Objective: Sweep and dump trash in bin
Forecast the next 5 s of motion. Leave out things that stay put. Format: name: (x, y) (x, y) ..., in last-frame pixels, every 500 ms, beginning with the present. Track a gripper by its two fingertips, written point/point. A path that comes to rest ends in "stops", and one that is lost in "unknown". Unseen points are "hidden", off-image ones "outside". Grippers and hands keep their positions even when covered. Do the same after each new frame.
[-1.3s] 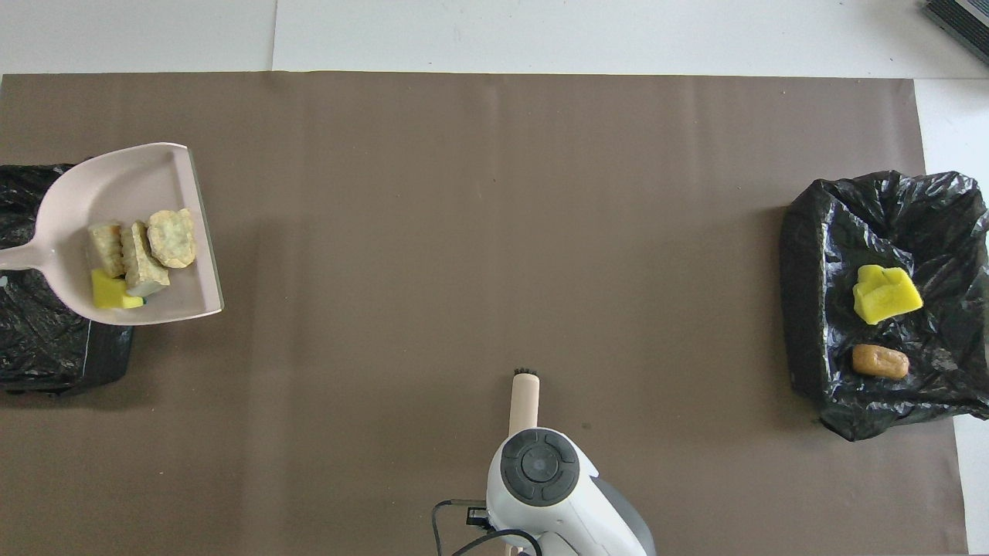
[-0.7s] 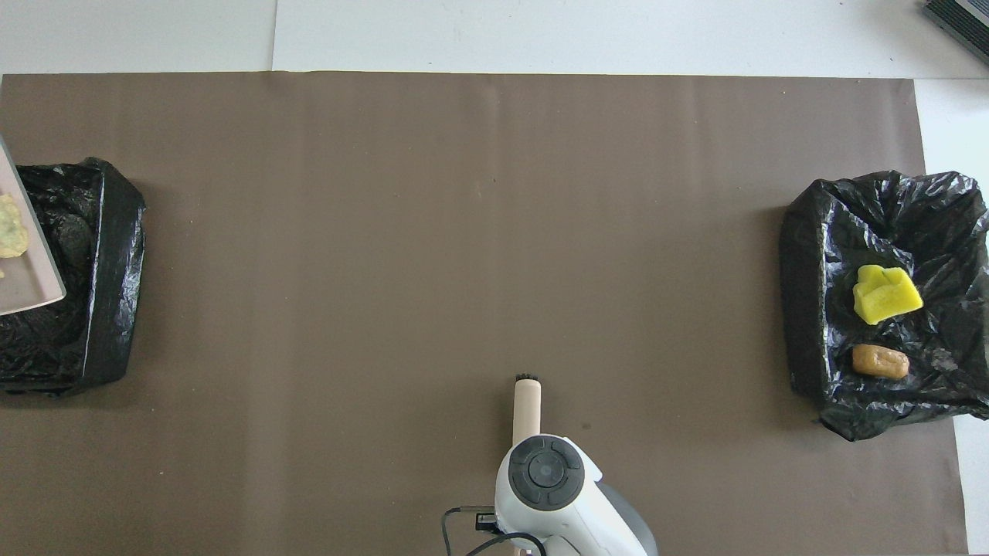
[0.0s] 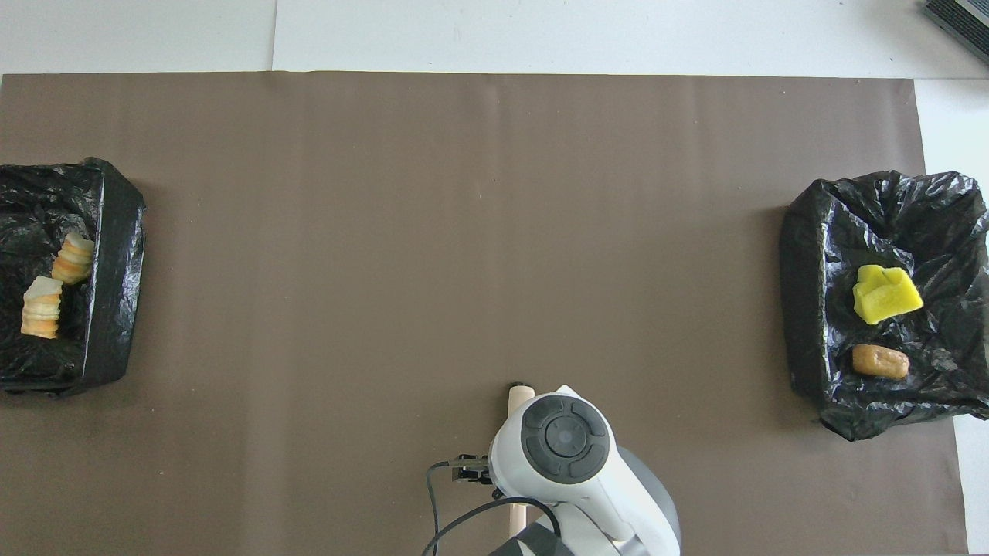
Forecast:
beige dustpan: hidden hidden hidden hidden (189, 226) (322, 219) (437, 220) (477, 211) (495, 213) (509, 220) (510, 222)
robot's left gripper: outside outside outside outside (60, 283)/(42, 264) (289, 288)/(268, 278) (438, 289)/(418, 285) (477, 266)/(457, 264) (511, 268)/(492, 267) (517, 265)/(495, 265) (524, 252)/(467, 253)
robot's right gripper: (541, 476)/(479, 475) (605, 366)/(539, 363) (713, 297)/(637, 288) (785, 282)/(700, 270) (877, 271)/(786, 259) (958, 277)/(867, 268) outside/(904, 300) stops

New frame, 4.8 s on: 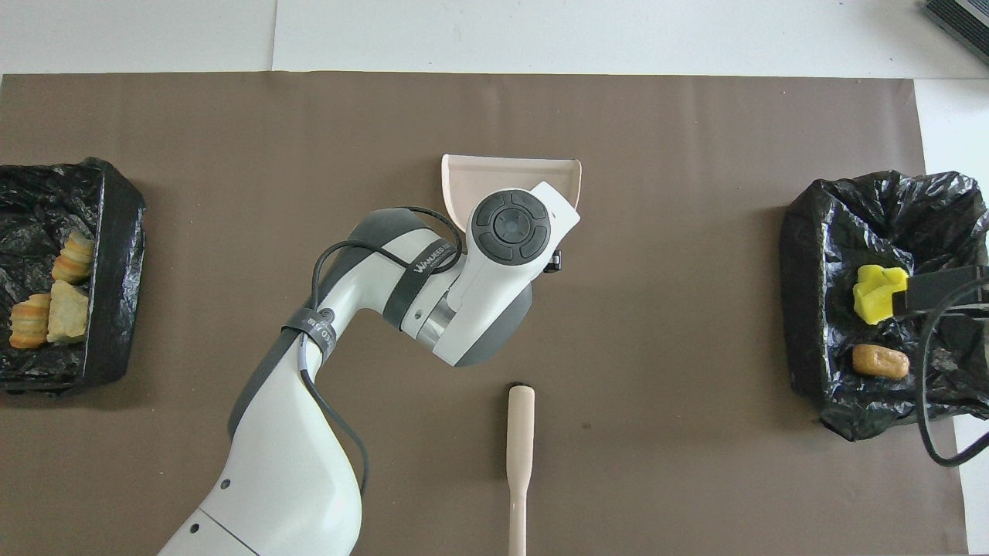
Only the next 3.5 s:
robot's left gripper: (526, 263)/(485, 263) (480, 225)/(418, 224) (306, 229)/(228, 216) (101, 271)/(2, 245) (12, 276)/outside (17, 280)/outside (19, 278)/outside (51, 283)/outside

